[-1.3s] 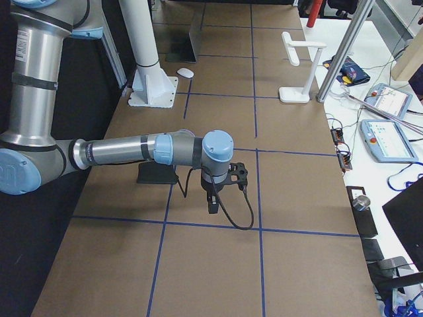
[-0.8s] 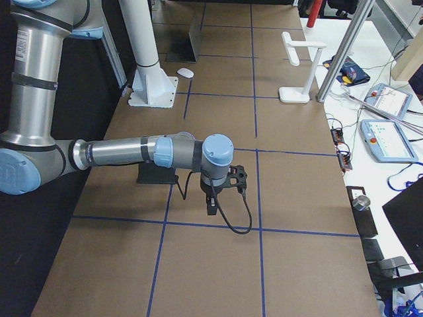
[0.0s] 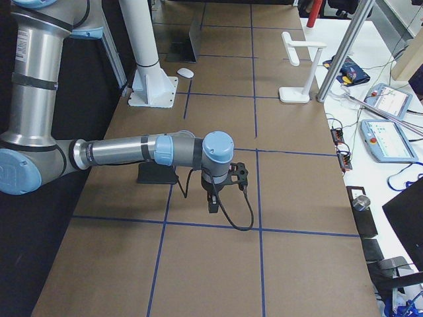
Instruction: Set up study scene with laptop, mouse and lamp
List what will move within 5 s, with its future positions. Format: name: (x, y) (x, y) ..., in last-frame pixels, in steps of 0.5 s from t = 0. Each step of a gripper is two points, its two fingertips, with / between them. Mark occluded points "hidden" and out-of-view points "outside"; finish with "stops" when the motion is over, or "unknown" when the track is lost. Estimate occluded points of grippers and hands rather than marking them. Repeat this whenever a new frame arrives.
grey laptop: (186, 41) (186, 41) (186, 41) (186, 41) (186, 41) (186, 41) (186, 41) (186, 41) (186, 41) (191, 41) (200, 42)
robot's left gripper: outside outside outside/(212, 3) (199, 5)/(206, 11) (195, 10)/(206, 15) (189, 15)/(200, 20) (186, 17)/(198, 22) (186, 20)/(197, 24) (187, 23)/(196, 26) (193, 26)/(194, 26) (202, 21)/(203, 21)
robot's right gripper: (210, 186)/(212, 209) (212, 178)/(215, 200) (211, 177)/(214, 199) (212, 177)/(214, 200) (213, 176)/(216, 198) (214, 175)/(219, 197) (214, 174)/(219, 196) (215, 173)/(219, 195) stops

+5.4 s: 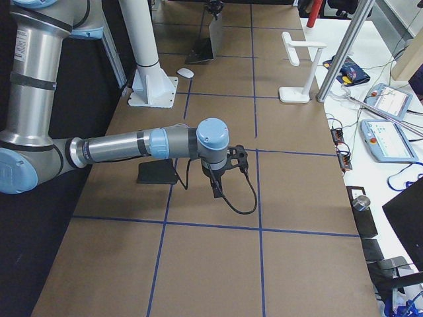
grey laptop: (207, 43) (219, 54) (231, 64) (240, 74) (246, 84) (249, 88) stops
robot's left gripper: (214, 19)/(215, 19) (233, 28)/(233, 28) (245, 38)/(246, 38) (253, 51)/(253, 51) (257, 58)/(257, 58) (262, 64)/(263, 63) (263, 64)/(265, 63) (264, 60)/(276, 56) (259, 57)/(275, 52) (247, 47)/(261, 44) (236, 43)/(250, 42)
robot's right gripper: (213, 171)/(217, 193) (212, 176)/(216, 199) (212, 177)/(215, 200) (211, 179)/(214, 202) (211, 181)/(214, 203) (210, 182)/(213, 204) (210, 183)/(213, 205) (210, 183)/(213, 205) (211, 175)/(213, 198) (213, 166)/(215, 188) (211, 162)/(208, 183)

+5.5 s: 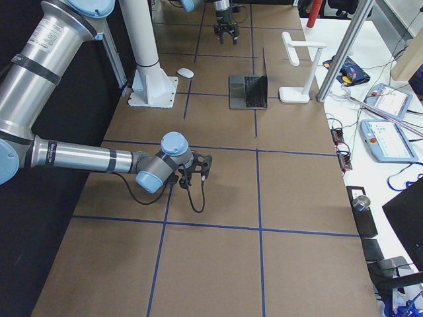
black mouse pad: (157, 173) (157, 173) (157, 173) (157, 173) (155, 172) (155, 170) (160, 165) (176, 154) (198, 142) (222, 129) (232, 126)
robot's left gripper: (224, 44)/(236, 44) (216, 46)/(228, 47) (216, 46)/(227, 48) (216, 46)/(227, 48) (216, 46)/(227, 48) (216, 47)/(227, 48) (217, 46)/(228, 47) stops
robot's right gripper: (197, 165)/(191, 184) (178, 173)/(174, 192) (174, 173)/(170, 191) (173, 172)/(170, 187) (173, 169)/(170, 181) (172, 175)/(172, 176) (178, 166)/(178, 166) (199, 154)/(199, 154) (215, 145)/(215, 145) (232, 136)/(232, 137) (251, 127)/(251, 127)

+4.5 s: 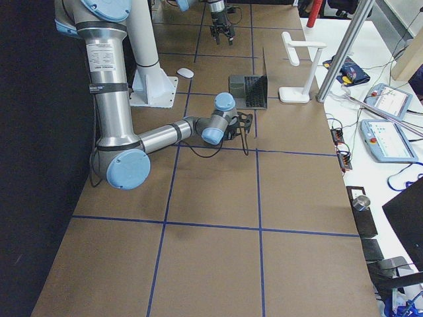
black mouse pad: (223, 129) (233, 126) (242, 124) (248, 122) stops
robot's left gripper: (219, 44)/(230, 45) (219, 44)/(230, 44) (219, 43)/(230, 44) (218, 44)/(230, 45) (207, 52)/(217, 55) (195, 53)/(198, 60) (193, 53)/(190, 62) (190, 56)/(185, 64) (190, 60)/(183, 68) (188, 67)/(180, 74) (187, 69)/(178, 75)
robot's right gripper: (233, 136)/(233, 136) (252, 126)/(252, 127) (260, 125)/(260, 125) (261, 124)/(260, 126) (267, 116)/(261, 127) (268, 110)/(261, 125) (269, 110)/(263, 126) (269, 110)/(262, 126) (267, 108)/(260, 124) stops

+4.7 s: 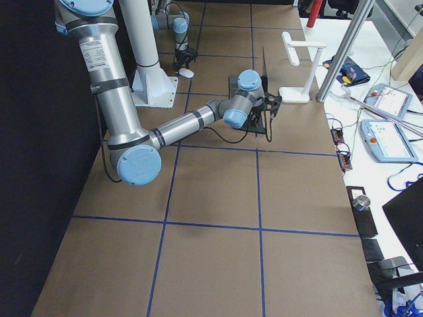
white computer mouse: (186, 73) (186, 73) (186, 73) (186, 73) (186, 73) (186, 73) (186, 73) (186, 73) (192, 73) (201, 74) hidden
robot's left gripper: (187, 69)/(178, 75) (188, 67)/(180, 73) (188, 64)/(180, 70) (188, 65)/(180, 72) (188, 66)/(180, 73) (188, 68)/(179, 74) (188, 69)/(180, 75) (187, 71)/(181, 75) (191, 69)/(186, 74) (200, 72)/(196, 77) (213, 85)/(210, 90)

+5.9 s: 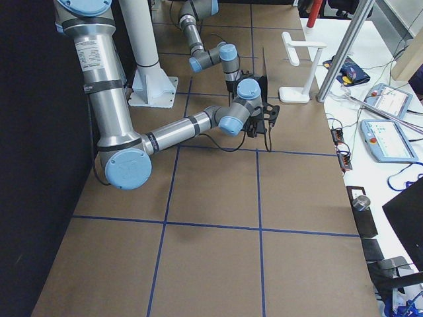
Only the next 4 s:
robot's left gripper: (240, 107)/(239, 113) (249, 111)/(249, 117) (253, 113)/(253, 120) (252, 115)/(252, 121) (248, 116)/(249, 123) (247, 115)/(248, 124) (248, 110)/(249, 119) (243, 94)/(244, 102) (238, 75)/(238, 81)
robot's right gripper: (260, 119)/(255, 135) (259, 119)/(253, 135) (258, 118)/(252, 134) (258, 118)/(252, 134) (258, 118)/(252, 134) (258, 118)/(252, 135) (260, 122)/(254, 138) (263, 130)/(259, 148) (263, 139)/(260, 159)

